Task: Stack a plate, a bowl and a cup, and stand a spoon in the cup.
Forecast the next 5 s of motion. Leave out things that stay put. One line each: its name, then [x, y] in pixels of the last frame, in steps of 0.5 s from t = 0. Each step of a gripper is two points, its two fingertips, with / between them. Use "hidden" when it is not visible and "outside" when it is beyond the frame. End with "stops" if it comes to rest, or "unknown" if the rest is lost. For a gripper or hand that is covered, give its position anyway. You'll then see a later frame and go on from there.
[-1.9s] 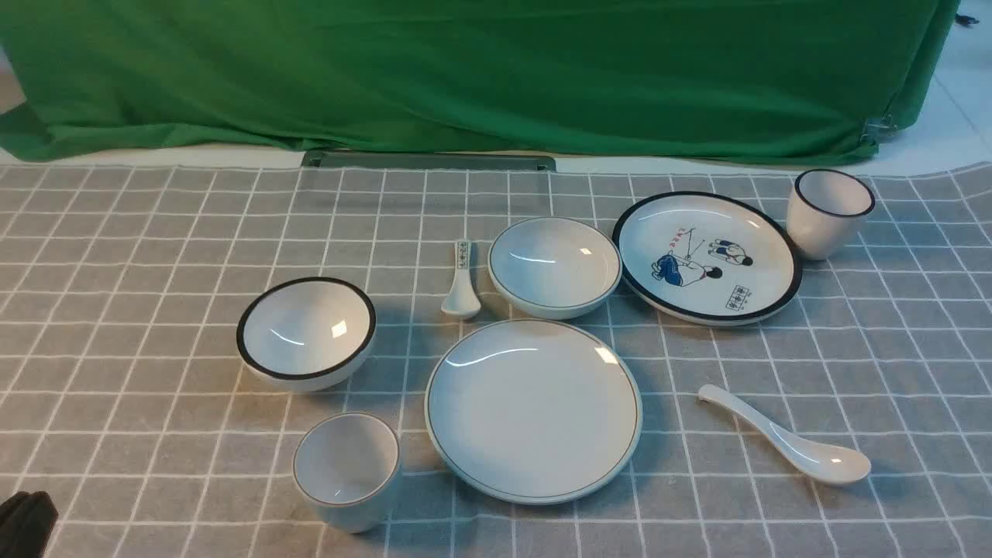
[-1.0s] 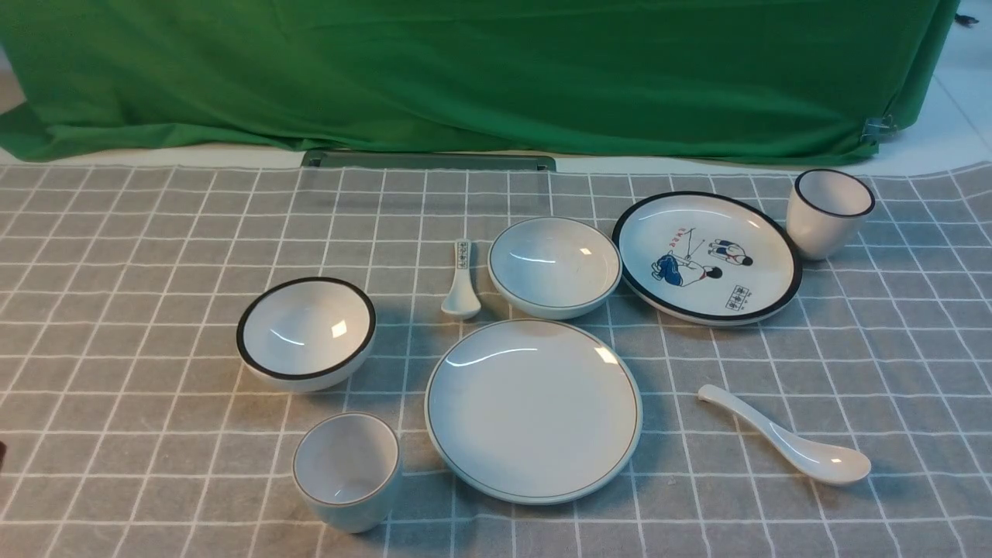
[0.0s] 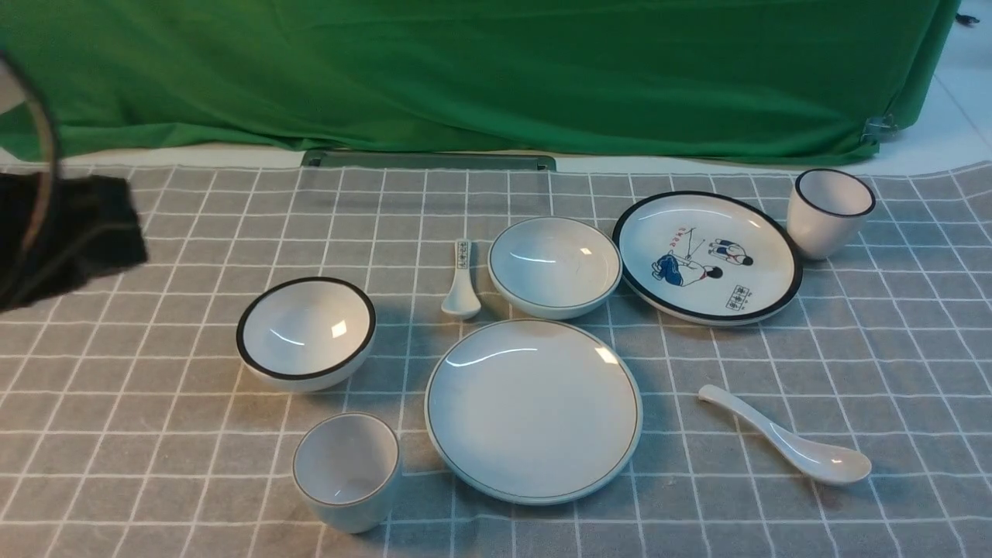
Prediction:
white bowl with thin rim: [555, 268] [555, 268] [555, 268] [555, 268] [565, 271] [556, 378] [542, 385] stops
white cup with thin rim: [347, 471] [347, 471] [347, 471] [347, 471] [347, 471] [347, 471] [347, 471] [347, 471] [347, 471] [361, 463] [432, 422]
robot's left gripper: [171, 266]/[172, 266] [456, 230]/[456, 230] [482, 248]/[518, 254] [488, 277]/[526, 281] [501, 190]/[505, 190] [498, 361]/[502, 361] [458, 382]/[484, 387] [372, 298]/[394, 303] [274, 423]/[319, 430] [314, 435]/[322, 437] [492, 309]/[495, 310]
robot's right gripper: outside [952, 450]/[955, 449] [942, 415]/[945, 414] [940, 408]/[944, 407] [939, 405]/[944, 403] [943, 402]/[949, 399] [939, 396]/[946, 393] [909, 331]/[916, 328] [900, 316]/[907, 313] stops

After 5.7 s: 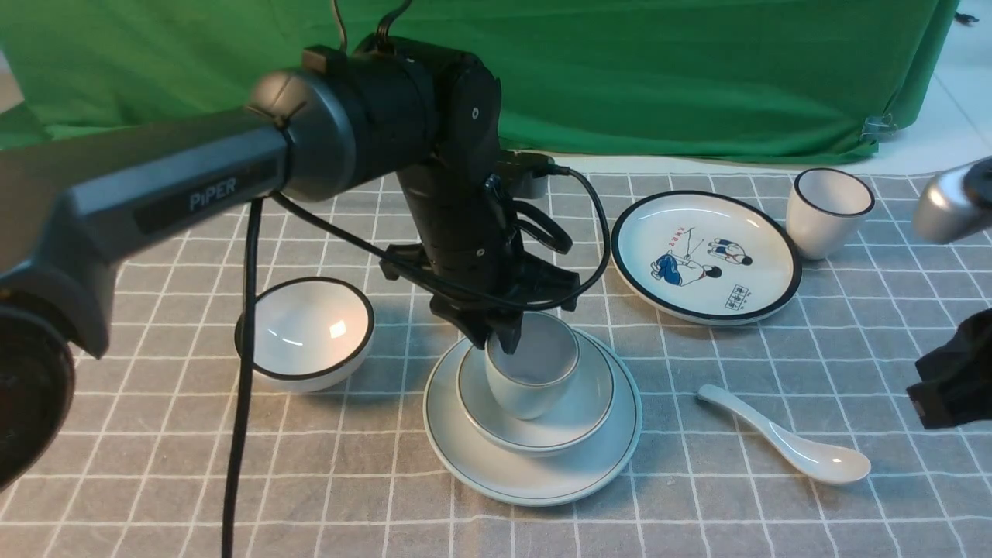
large plain white spoon: [789, 440] [777, 406] [765, 371] [753, 336] [553, 243] [530, 301] [527, 321] stops
robot's left gripper: [490, 338]/[511, 342] [457, 240]/[478, 246] [247, 240]/[248, 240] [116, 286]/[118, 286] [132, 245]/[133, 245] [130, 241]/[132, 241] [131, 240]/[133, 240] [139, 235]/[141, 235] [115, 357]/[117, 357] [56, 453]/[58, 454] [40, 440]/[43, 441]
robot's right gripper: [879, 291]/[884, 288] [768, 318]/[788, 311] [678, 376]/[713, 355] [655, 223]/[674, 215] [511, 121]/[537, 111] [484, 197]/[507, 186] [491, 206]/[530, 182] outside outside outside outside

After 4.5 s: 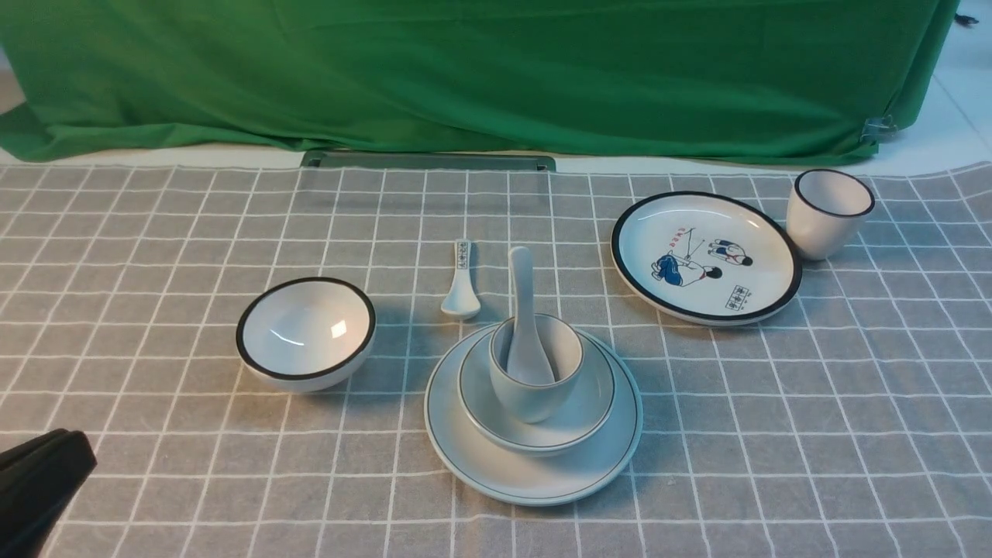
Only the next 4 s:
robot's left gripper: [56, 453]/[58, 453] [47, 442]/[49, 443] outside/[1, 492] [24, 515]/[27, 516] stops

